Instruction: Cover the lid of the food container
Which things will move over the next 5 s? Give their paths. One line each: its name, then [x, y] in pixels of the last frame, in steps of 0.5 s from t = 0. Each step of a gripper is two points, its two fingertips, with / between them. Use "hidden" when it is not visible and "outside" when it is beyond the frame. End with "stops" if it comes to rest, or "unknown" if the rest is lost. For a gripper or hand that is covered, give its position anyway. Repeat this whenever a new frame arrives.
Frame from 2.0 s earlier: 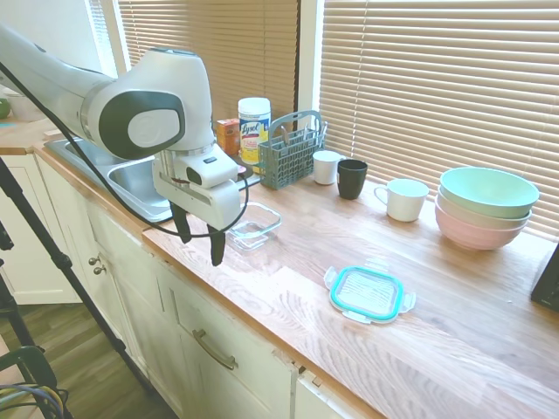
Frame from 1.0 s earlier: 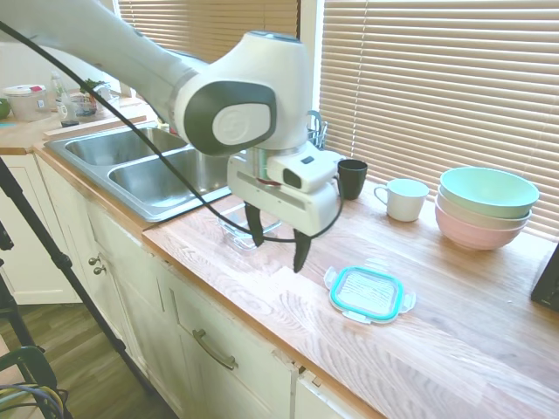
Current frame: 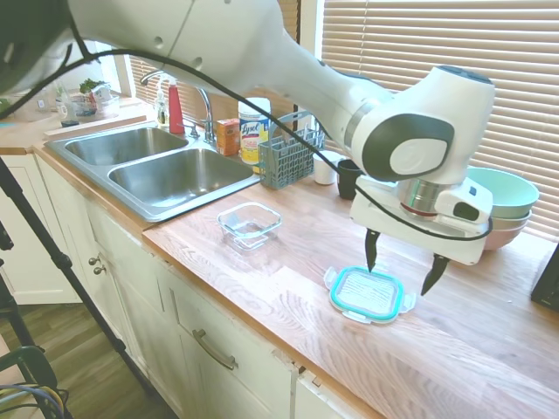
clear lid with teal rim: [367, 293] [367, 293] [367, 293] [366, 293] [364, 293] [359, 292] [346, 286] [339, 281] [323, 252] [305, 236] [285, 221]
gripper: [418, 287]/[374, 269] [422, 303]/[380, 282] [420, 307]/[381, 282] [413, 302]/[375, 278] [412, 304]/[374, 279] [409, 307]/[381, 288] [382, 299]/[374, 292] [374, 287]/[373, 286] [346, 227]/[346, 227] [313, 205]/[313, 205] [288, 188]/[288, 188]

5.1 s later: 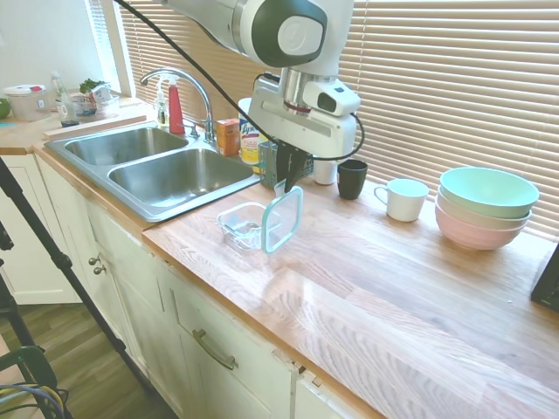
clear lid with teal rim: [282, 219] [271, 210] [266, 207] [262, 204] [257, 202] [253, 200] [249, 206] [247, 213] stops
gripper: [286, 187]/[286, 187] [275, 178]/[275, 178] [270, 175]/[270, 175] [260, 170]/[260, 170] [250, 166]/[250, 166] [241, 166]/[241, 166] [233, 179]/[233, 179] [228, 191]/[228, 191] [228, 197]/[228, 197] stops

